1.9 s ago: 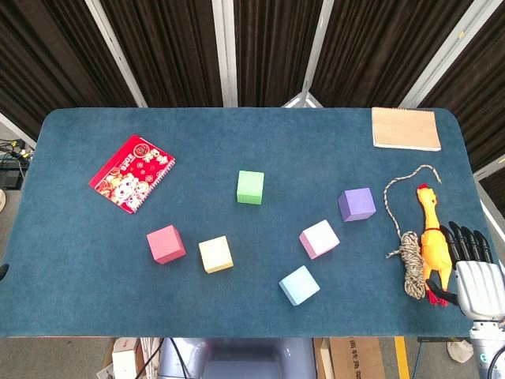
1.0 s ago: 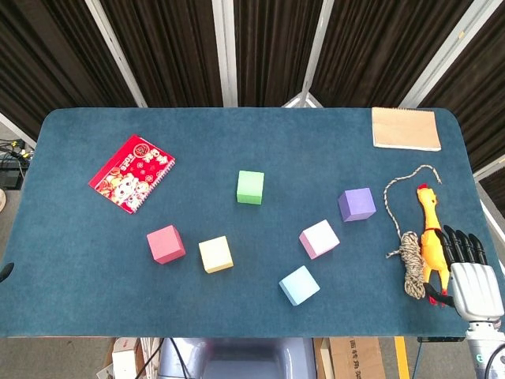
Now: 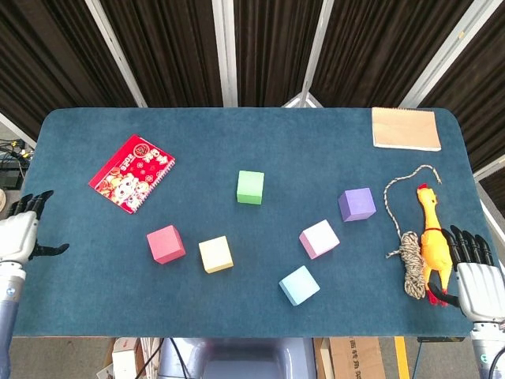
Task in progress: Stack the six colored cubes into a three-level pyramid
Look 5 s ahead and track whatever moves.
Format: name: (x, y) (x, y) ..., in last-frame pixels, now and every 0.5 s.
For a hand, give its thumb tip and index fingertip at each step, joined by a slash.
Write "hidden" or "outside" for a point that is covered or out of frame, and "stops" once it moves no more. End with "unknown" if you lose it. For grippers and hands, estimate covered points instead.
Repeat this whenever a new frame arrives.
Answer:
red cube: (166, 244) (166, 244) (166, 244) (166, 244) (166, 244) (166, 243) (165, 241) (162, 236) (158, 209) (162, 179) (176, 165)
left robot hand: (69, 245)/(53, 191) (96, 251)/(90, 197) (128, 258)/(124, 207) (147, 260)/(145, 208) (159, 261)/(157, 214) (162, 260)/(160, 219) (161, 256)/(160, 222) (158, 251)/(157, 219) (153, 223)/(155, 191) (156, 191)/(162, 161) (170, 176)/(178, 146)

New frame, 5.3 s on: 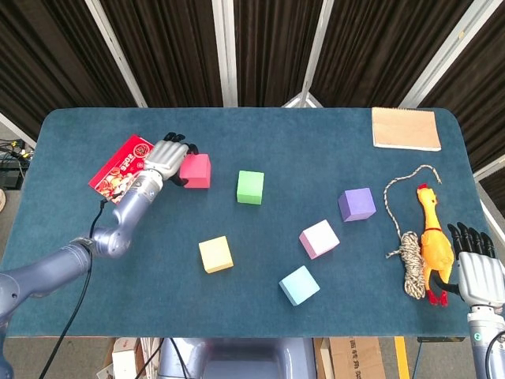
red cube: (195, 171) (208, 178) (215, 181) (222, 183) (224, 184) (225, 184) (226, 185) stops
left robot hand: (188, 181)/(197, 152) (202, 188)/(211, 159) (209, 190)/(218, 163) (215, 193)/(225, 166) (218, 194)/(227, 167) (219, 195)/(229, 168) (220, 195)/(230, 168) (221, 195)/(231, 168) (222, 196)/(233, 169) (223, 197)/(234, 170) (221, 197)/(233, 164)
right robot hand: (433, 274)/(448, 224) (437, 274)/(454, 224) (440, 275)/(458, 223) (443, 274)/(460, 223) (444, 274)/(462, 223) (445, 274)/(463, 223) (445, 274)/(464, 223) (446, 274)/(465, 223) stops

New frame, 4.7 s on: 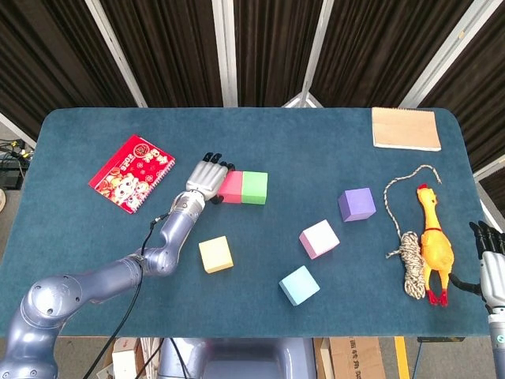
left robot hand: (223, 197)/(234, 170) (219, 197)/(232, 159) (178, 191)/(186, 145) (111, 195)/(106, 143) (30, 219)/(0, 168) (15, 226)/(0, 182) (6, 223)/(0, 182) stops
right robot hand: (450, 274)/(469, 223) (448, 274)/(468, 223) (440, 274)/(458, 223) (425, 270)/(438, 218) (395, 255)/(400, 201) (362, 264)/(351, 214) (337, 265)/(322, 223) (322, 261)/(306, 223) (317, 257)/(304, 226) (316, 255)/(304, 226) (322, 254)/(309, 225)

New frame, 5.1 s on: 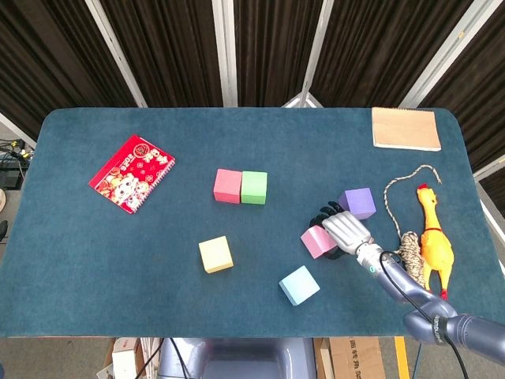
pink cube: (320, 239) (316, 236) (315, 222) (318, 200) (300, 182) (293, 185) (288, 189) (288, 190) (284, 190) (282, 190) (280, 189)
right robot hand: (324, 254)/(310, 225) (320, 250)/(307, 222) (319, 237)/(305, 207) (315, 213)/(310, 182) (292, 194)/(298, 163) (285, 196)/(292, 166) (280, 200)/(286, 170) (279, 201)/(285, 172) (276, 202)/(281, 172) (272, 202)/(278, 172) (270, 201)/(276, 171)

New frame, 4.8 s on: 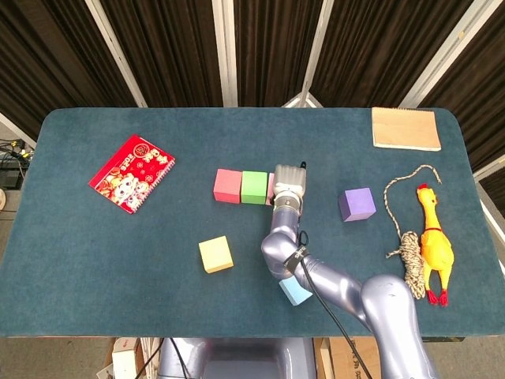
robot's right hand: (282, 176) (280, 177) (279, 176) (279, 176) (279, 174) (279, 177) (278, 178) (278, 177) (278, 176) (277, 182) (274, 187)

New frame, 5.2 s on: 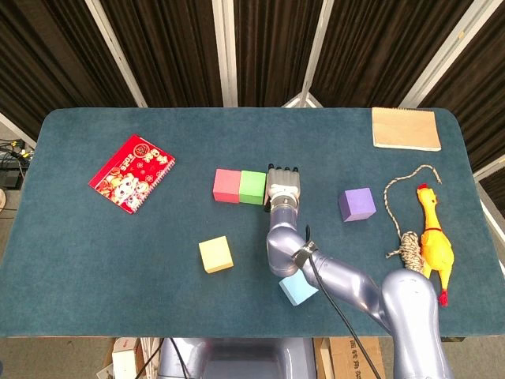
light blue cube: (299, 286) (299, 286) (299, 286) (299, 286) (299, 286) (299, 286) (299, 286) (299, 286) (299, 286) (296, 283) (302, 263)
right robot hand: (265, 209)/(271, 164) (276, 200)/(281, 149) (313, 204)/(313, 148) (348, 239)/(341, 185) (342, 296)/(320, 247) (322, 306)/(295, 261) (312, 307)/(285, 267) (309, 304)/(284, 269) (306, 301)/(285, 271) (302, 298)/(284, 269) (305, 279)/(290, 248)

